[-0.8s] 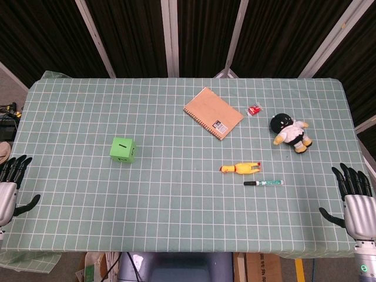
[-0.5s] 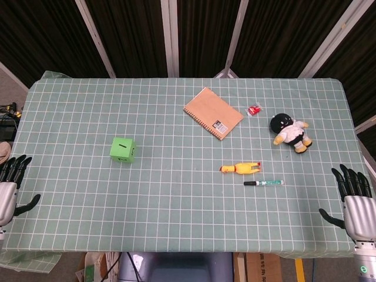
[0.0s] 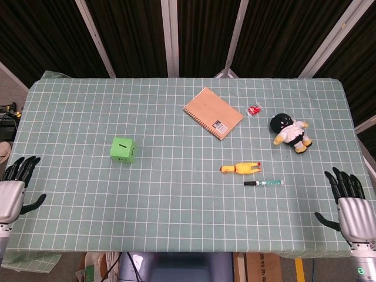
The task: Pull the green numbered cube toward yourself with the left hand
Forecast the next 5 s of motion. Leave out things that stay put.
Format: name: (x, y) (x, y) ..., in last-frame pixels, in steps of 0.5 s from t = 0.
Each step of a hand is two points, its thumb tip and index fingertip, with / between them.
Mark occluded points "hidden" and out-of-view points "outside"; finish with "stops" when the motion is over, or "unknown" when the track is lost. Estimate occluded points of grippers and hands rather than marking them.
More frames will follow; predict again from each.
green numbered cube: (123, 150) (123, 150) (123, 150) (123, 150) (123, 150) (123, 150) (123, 150) (123, 150) (120, 151) (116, 152) (108, 155)
left robot hand: (45, 195)/(39, 158) (62, 170)/(62, 138) (82, 152)/(91, 132) (113, 153)/(122, 137) (127, 155)/(134, 141) (125, 155)/(132, 141) (127, 153)/(134, 139) (130, 153)/(138, 139) (127, 155)/(133, 141) (120, 156)/(125, 142) (108, 157)/(112, 143)
right robot hand: (316, 214)/(325, 172) (318, 215)/(328, 173) (314, 219)/(321, 177) stops

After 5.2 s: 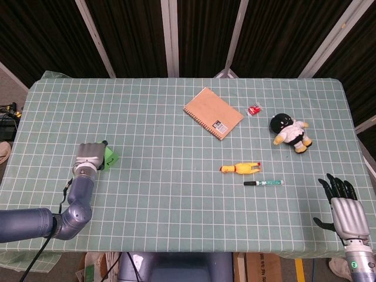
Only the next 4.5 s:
green numbered cube: (105, 156) (98, 159) (94, 160) (94, 163) (94, 168) (98, 172) (106, 172) (111, 171) stops
left robot hand: (102, 157)/(106, 143) (88, 159)/(92, 144) (78, 163)/(83, 149) (76, 169)/(82, 155) (73, 178)/(80, 164) (75, 185)/(84, 170) (84, 189)/(93, 174) (90, 183)/(98, 168) (70, 182)/(79, 164) (29, 189)/(32, 163)

